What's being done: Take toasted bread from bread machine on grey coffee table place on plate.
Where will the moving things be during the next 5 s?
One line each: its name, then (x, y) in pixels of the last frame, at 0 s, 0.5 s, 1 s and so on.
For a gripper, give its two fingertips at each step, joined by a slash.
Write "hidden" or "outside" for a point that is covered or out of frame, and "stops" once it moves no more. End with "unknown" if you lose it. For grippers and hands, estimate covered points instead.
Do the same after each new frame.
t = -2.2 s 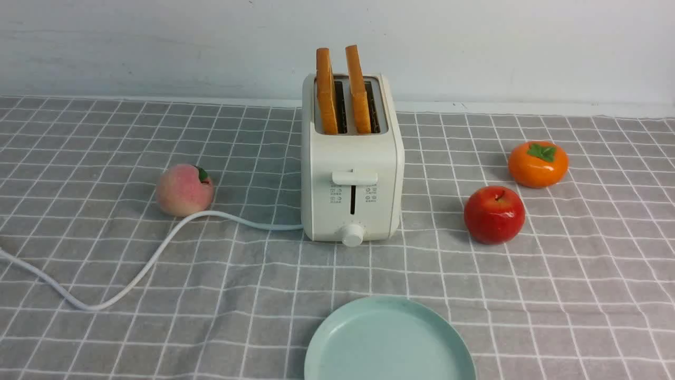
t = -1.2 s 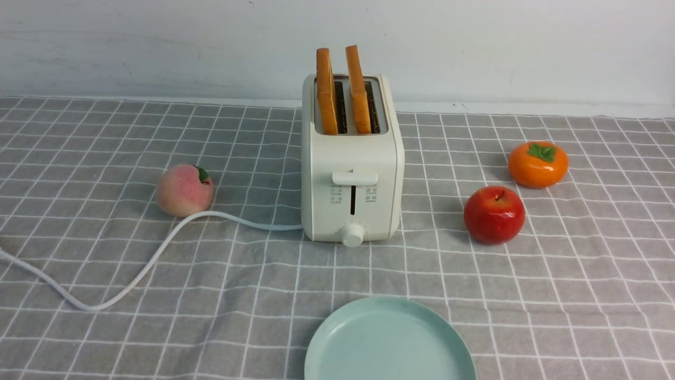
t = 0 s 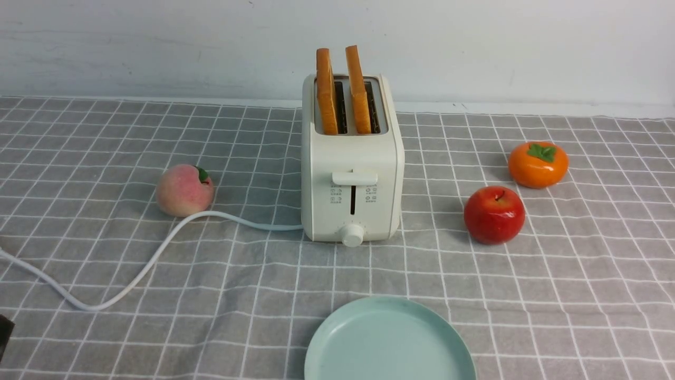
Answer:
toasted bread slice: (359, 94) (359, 94) (359, 94) (359, 94) (359, 94) (359, 94) (358, 94) (447, 69) (568, 36) (444, 220) (379, 347)
robot's left gripper: outside outside outside outside (45, 262)/(75, 250) (72, 261)/(101, 253) (77, 262)/(105, 253) (78, 260)/(107, 251) (79, 259)/(108, 249) (83, 264)/(112, 254) (90, 264)/(118, 254)
robot's right gripper: outside outside outside outside (642, 114)/(664, 126) (389, 64)/(412, 66) (336, 91)/(363, 88) (365, 54)/(373, 53) outside (435, 190)/(440, 192) (389, 323)/(395, 321)

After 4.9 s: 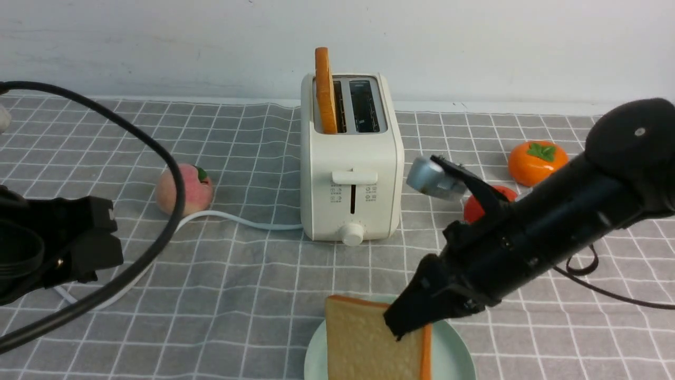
toasted bread slice: (379, 350) (382, 342) (389, 350) (392, 353) (392, 353) (392, 353) (392, 353) (392, 353) (397, 354) stops
toasted bread slice: (327, 95) (327, 95) (327, 95) (327, 95) (327, 95) (314, 44) (343, 112) (404, 281) (393, 330) (387, 338) (387, 338)
robot's left gripper: (90, 264)/(118, 254) (87, 254)/(115, 244) (109, 125)/(136, 118) (265, 71)/(310, 72) (306, 98)/(345, 92) (321, 69)/(329, 68) (200, 42)/(213, 43) (385, 296)/(393, 295) (337, 329)/(367, 327) (238, 266)/(286, 284) outside
robot's right gripper: (390, 324)/(396, 322) (384, 316)/(403, 309) (503, 177)/(534, 171) (583, 208)/(620, 200) (621, 221)/(662, 211) (626, 225)/(666, 214) (625, 225)/(665, 214) (603, 236)/(641, 228) (603, 240)/(641, 231) (620, 252)/(649, 248) (662, 360)/(662, 360)

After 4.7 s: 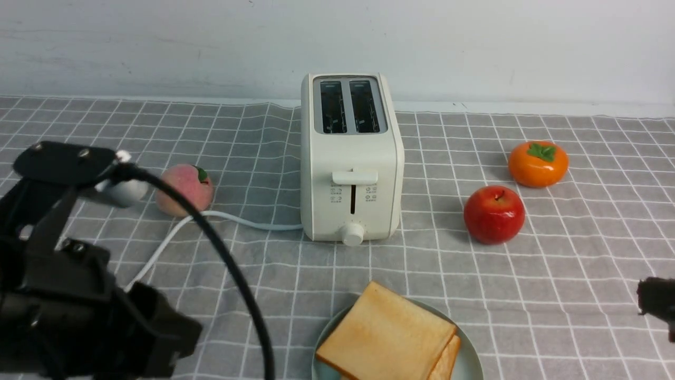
robot's left gripper: (164, 326)/(196, 338) outside outside outside outside outside outside outside outside outside outside
robot's right gripper: (643, 297)/(647, 296) outside outside outside outside outside outside outside outside stops

